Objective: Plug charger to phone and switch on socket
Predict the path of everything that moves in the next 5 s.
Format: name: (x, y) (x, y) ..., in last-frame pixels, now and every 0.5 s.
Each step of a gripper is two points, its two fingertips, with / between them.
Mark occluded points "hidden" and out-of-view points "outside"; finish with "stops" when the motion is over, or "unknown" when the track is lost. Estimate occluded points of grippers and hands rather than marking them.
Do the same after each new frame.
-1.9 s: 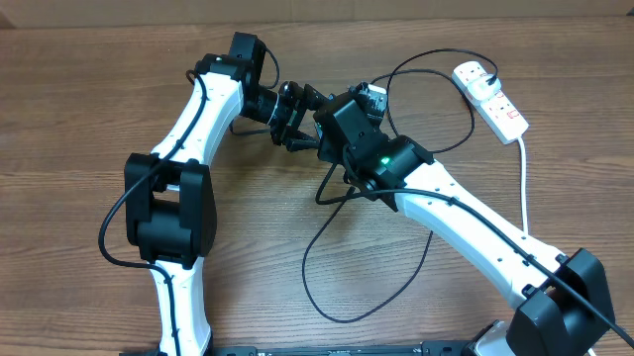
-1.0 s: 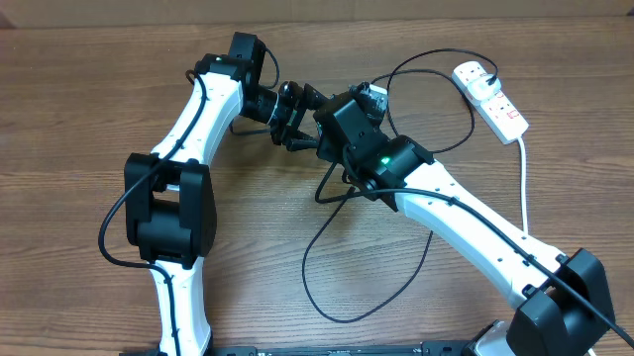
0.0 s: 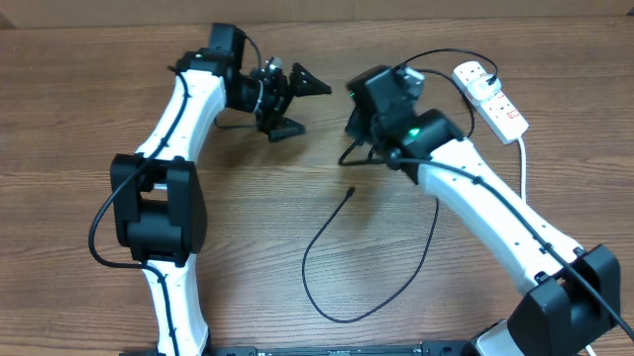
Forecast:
Galaxy S24+ smartphone: hidden (348, 106) (337, 111) (331, 114) (323, 116) (310, 110) (296, 104) (301, 104) (297, 112) (289, 118) (277, 119)
robot's left gripper: (306, 127)/(326, 92) (299, 119)/(315, 90) (315, 124)/(326, 95) (322, 122)/(328, 99) (326, 116)/(328, 104) (327, 109)/(327, 109) (297, 102)/(297, 102) (300, 98)/(300, 98) (293, 110)/(293, 110) (288, 114)/(288, 114) (287, 116)/(287, 116)
robot's right gripper: (372, 119)/(372, 119) (362, 110)/(362, 110) (351, 117)/(351, 117) (340, 123)/(340, 123) (339, 121)/(339, 122) (330, 110)/(329, 136) (334, 98)/(350, 142) (343, 135)/(382, 164) (338, 164)/(381, 186) (348, 160)/(390, 182) (351, 162)/(394, 184)

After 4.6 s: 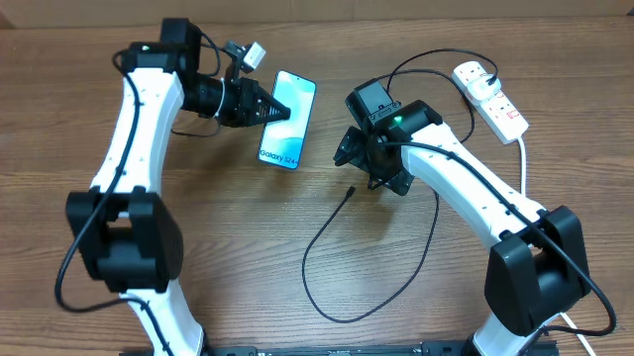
Galaxy S24+ smartphone: (287, 120) (275, 119) (262, 118) (256, 115) (255, 113) (255, 112) (256, 111) (256, 108) (252, 106) stops
robot's left gripper: (286, 113)/(286, 113) (286, 118)/(287, 118) (262, 118)/(263, 118) (253, 111)/(253, 111) (253, 107)/(253, 107) (253, 107)/(253, 107) (253, 106)/(253, 106) (253, 104)/(253, 104) (246, 100)/(247, 100) stops
robot's right gripper: (349, 159)/(391, 181) (352, 164)/(395, 186) (351, 167)/(394, 189) (333, 171)/(377, 189) (334, 179)/(378, 195) (332, 179)/(375, 196) (331, 177)/(374, 194) (330, 176)/(372, 193) (334, 179)/(373, 196) (342, 181)/(363, 191) (343, 194)/(360, 202)

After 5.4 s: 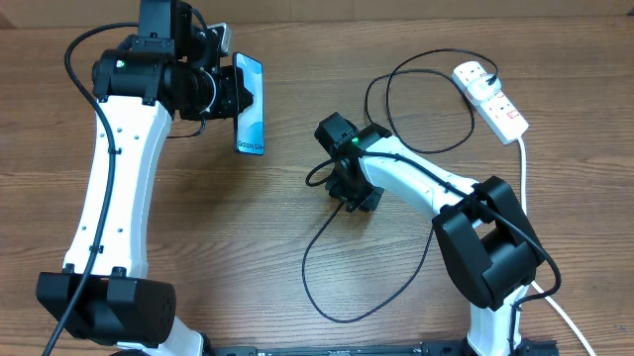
Galaxy S24+ smartphone: (249, 104) (249, 104) (249, 104) (249, 104) (249, 104) (265, 92) (285, 75) (303, 53) (305, 59) (305, 55) (305, 52)
black charger cable plug: hidden hidden hidden hidden hidden hidden hidden (317, 167) (307, 146) (306, 137) (304, 129)
robot's left gripper: (246, 100)/(246, 100) (246, 100)/(246, 100) (246, 100)/(246, 100) (246, 100)/(246, 100) (246, 100)/(246, 100) (246, 100)/(246, 100) (286, 64)/(286, 64) (300, 48)/(300, 48) (301, 51)/(301, 51) (301, 46)/(301, 46) (301, 45)/(301, 45)
robot's right gripper: (345, 196)/(360, 203) (346, 199)/(359, 205) (346, 199)/(356, 203) (346, 197)/(353, 200) (347, 196)/(350, 197) (343, 194)/(343, 194) (339, 166)/(339, 166) (319, 182)/(319, 182) (313, 154)/(313, 154) (311, 148)/(311, 148) (307, 143)/(307, 143)

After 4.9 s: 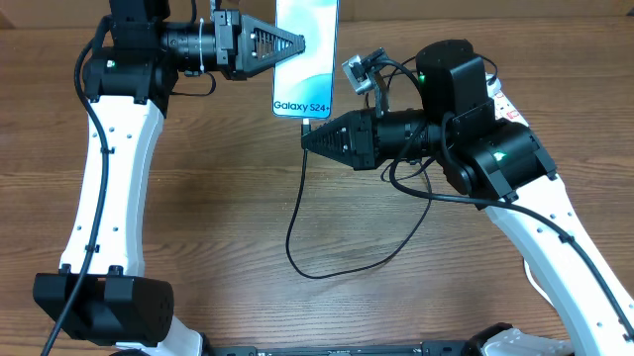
black charger cable plug: (305, 130) (300, 128) (297, 129) (296, 129) (300, 126) (300, 125) (299, 123) (297, 122) (294, 120) (287, 112) (286, 111)
robot's right gripper: (308, 143)/(308, 143) (302, 140)/(302, 140) (300, 142)/(300, 142) (299, 143)/(299, 143) (303, 140)/(303, 140) (303, 139)/(303, 139) (302, 136)/(302, 136) (300, 132)/(300, 132) (299, 128)/(299, 128) (289, 120)/(289, 120) (289, 120)/(289, 120)

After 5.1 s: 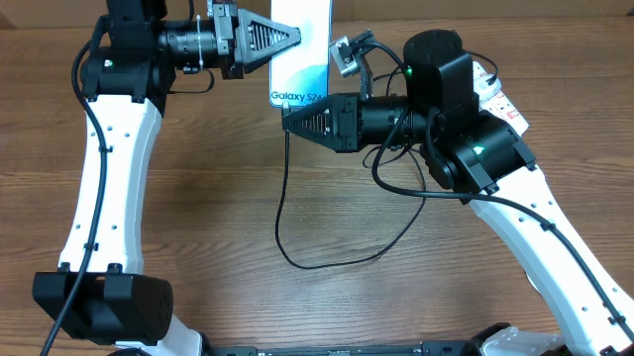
Galaxy S24+ smartphone: (300, 44) (279, 34) (279, 34) (279, 35) (279, 35) (279, 36) (265, 37) (253, 42) (247, 57) (246, 59) (250, 69)
black charger cable plug: (286, 112) (288, 114) (288, 109) (284, 113) (283, 113) (283, 112) (294, 118) (309, 131) (331, 158) hidden hidden
robot's left gripper: (294, 37)/(294, 37) (275, 32)/(275, 32) (275, 30)/(275, 30) (275, 30)/(275, 29) (275, 30)/(275, 30) (275, 31)/(275, 31) (268, 21)/(268, 21) (248, 46)/(248, 46) (243, 53)/(244, 53) (242, 53)/(242, 53) (254, 70)/(254, 70)
robot's right gripper: (289, 124)/(289, 124) (293, 123)/(293, 123) (292, 116)/(292, 116) (286, 126)/(286, 126) (286, 125)/(286, 125) (283, 123)/(283, 123) (286, 132)/(286, 132) (316, 140)/(316, 140) (335, 164)/(335, 164) (340, 178)/(340, 178) (343, 186)/(343, 186)

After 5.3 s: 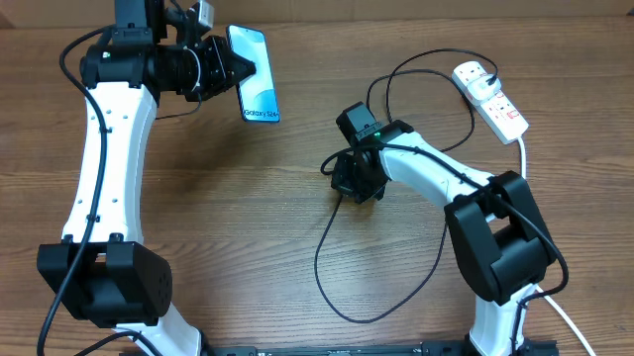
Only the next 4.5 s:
Galaxy S24+ smartphone: (253, 74) (259, 69) (267, 64) (270, 55) (272, 46) (272, 45) stops
black charger cable plug: hidden hidden (303, 184) (290, 165) (275, 142) (271, 135) (269, 133) (268, 131) (267, 127) (266, 124)
robot's left gripper: (251, 71)/(251, 71) (250, 71)/(251, 71) (262, 63)/(262, 62) (262, 51)/(262, 51) (270, 43)/(270, 43) stops
robot's right gripper: (345, 192)/(345, 192) (342, 192)/(342, 192) (309, 193)/(309, 193) (295, 166)/(295, 166) (277, 151)/(277, 151) (274, 144)/(274, 144) (273, 143)/(273, 143) (272, 141)/(272, 141) (270, 137)/(270, 137) (270, 133)/(270, 133)

